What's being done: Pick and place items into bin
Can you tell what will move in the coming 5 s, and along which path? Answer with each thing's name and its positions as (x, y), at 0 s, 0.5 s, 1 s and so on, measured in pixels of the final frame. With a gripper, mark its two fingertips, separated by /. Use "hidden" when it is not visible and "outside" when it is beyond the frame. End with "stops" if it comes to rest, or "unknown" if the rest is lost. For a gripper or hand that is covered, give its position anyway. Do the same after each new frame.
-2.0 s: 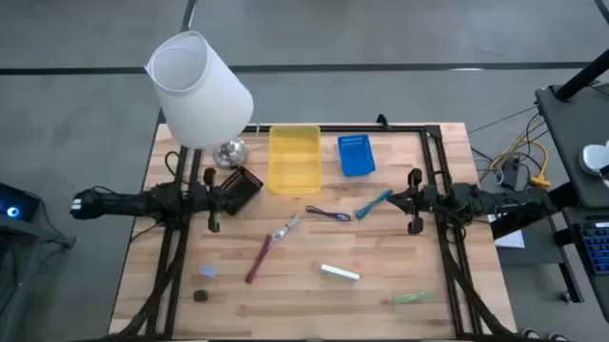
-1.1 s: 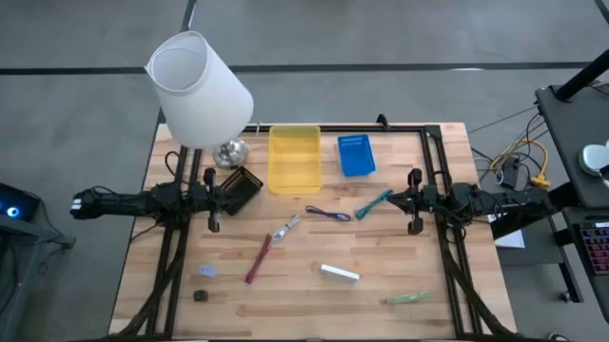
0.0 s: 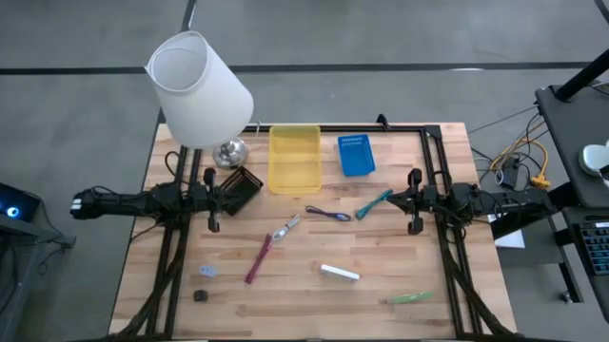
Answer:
robot's left gripper: (244, 200)/(244, 200) (244, 200)/(244, 200) (244, 199)/(244, 199) (241, 186)/(241, 186) (233, 169)/(233, 170) (241, 161)/(244, 165) (262, 157)/(266, 163) (276, 161)/(282, 171) (274, 155)/(280, 166) stops
robot's right gripper: (385, 198)/(385, 198) (385, 198)/(385, 198) (385, 198)/(385, 198) (391, 188)/(391, 188) (398, 179)/(397, 179) (387, 190)/(388, 182) (394, 185)/(397, 175) (393, 194)/(395, 185) (381, 206)/(383, 195) (372, 210)/(370, 199) (372, 213)/(368, 203)

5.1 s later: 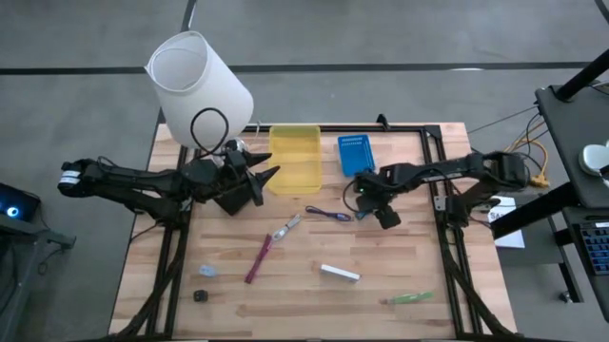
teal bundled cable: (373, 204) (371, 205) (362, 197) (351, 187) (342, 161) (336, 161) (339, 171) (339, 171) (337, 171) (334, 171) (325, 167)
robot's left gripper: (273, 155)/(279, 166) (273, 155)/(279, 166) (273, 155)/(279, 166) (274, 155)/(280, 166) (275, 156)/(281, 166) (305, 169)/(309, 180) (324, 172)/(328, 182) (340, 173)/(344, 183) (340, 170)/(343, 177) (341, 171)/(342, 172) (324, 163)/(324, 164)
robot's right gripper: (373, 214)/(369, 205) (368, 214)/(364, 206) (366, 208)/(365, 208) (347, 194)/(347, 194) (340, 155)/(340, 155) (335, 155)/(335, 155) (337, 166)/(337, 166) stops

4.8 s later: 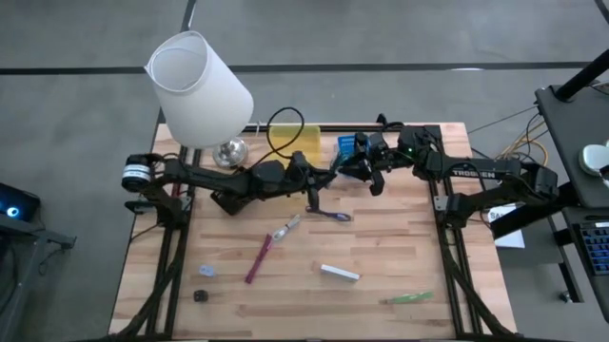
teal bundled cable: (332, 171) (314, 161) (296, 150) (290, 156) (288, 167) hidden (287, 168) stops
robot's left gripper: (334, 170)/(334, 170) (310, 160)/(311, 160) (294, 160)/(295, 160) (290, 165)/(291, 165) (282, 166)/(285, 166) (297, 167)/(302, 169) (326, 190)/(327, 197) (318, 210)/(318, 216) (318, 211)/(318, 217) (316, 208)/(316, 214) (319, 212)/(319, 212)

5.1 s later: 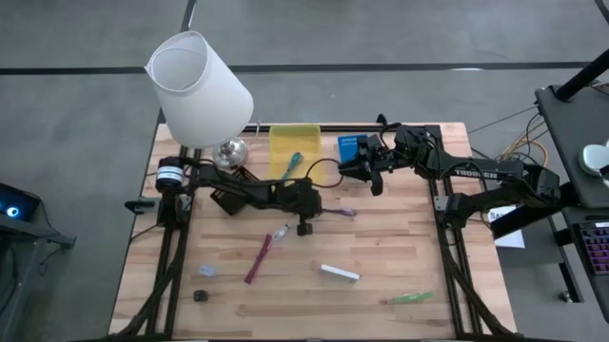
purple bundled cable: (334, 211) (343, 187) (308, 176) (289, 164) (285, 167) stops
robot's left gripper: (322, 212)/(322, 212) (331, 189)/(331, 189) (305, 176)/(305, 176) (285, 167)/(285, 167) (280, 165)/(282, 166) (298, 189)/(302, 196) (287, 219)/(291, 226) (288, 221)/(292, 228) (290, 220)/(293, 225) (297, 229)/(297, 230) (323, 207)/(323, 207)

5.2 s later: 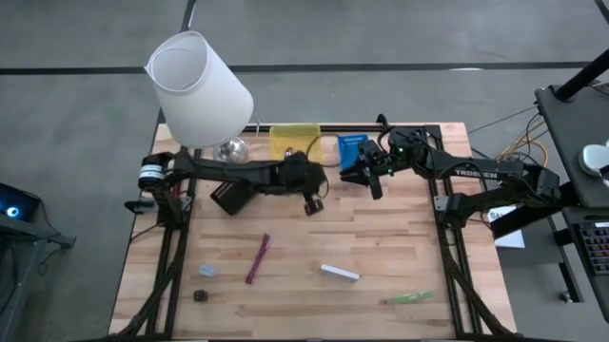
magenta bundled cable: (259, 258) (259, 258) (259, 258) (259, 258) (259, 258) (259, 258) (258, 259) (274, 248) (303, 208) (306, 161) hidden
robot's left gripper: (320, 182)/(320, 182) (311, 155)/(312, 156) (308, 150)/(312, 154) (301, 207)/(303, 211) (273, 229)/(277, 233) (254, 249)/(259, 251) (255, 255)/(260, 257) (272, 252)/(273, 253) (313, 206)/(314, 206) (306, 153)/(306, 153) (301, 150)/(309, 154)

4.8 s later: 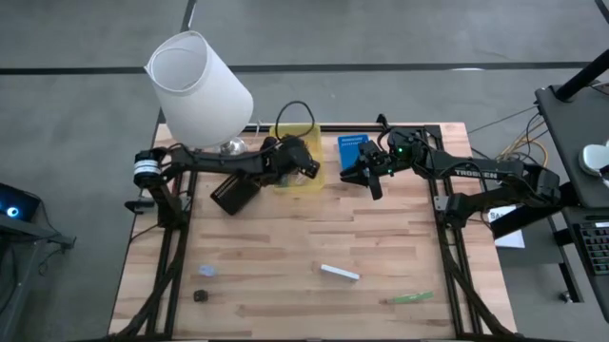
robot's left gripper: (300, 147)/(304, 149) (311, 195)/(316, 202) (255, 252)/(256, 262) (221, 267)/(218, 279) (209, 265)/(207, 277) (211, 265)/(209, 277) (216, 267)/(215, 273) (230, 214)/(234, 219) (226, 199)/(231, 203) (220, 190)/(228, 196) (222, 190)/(234, 199)

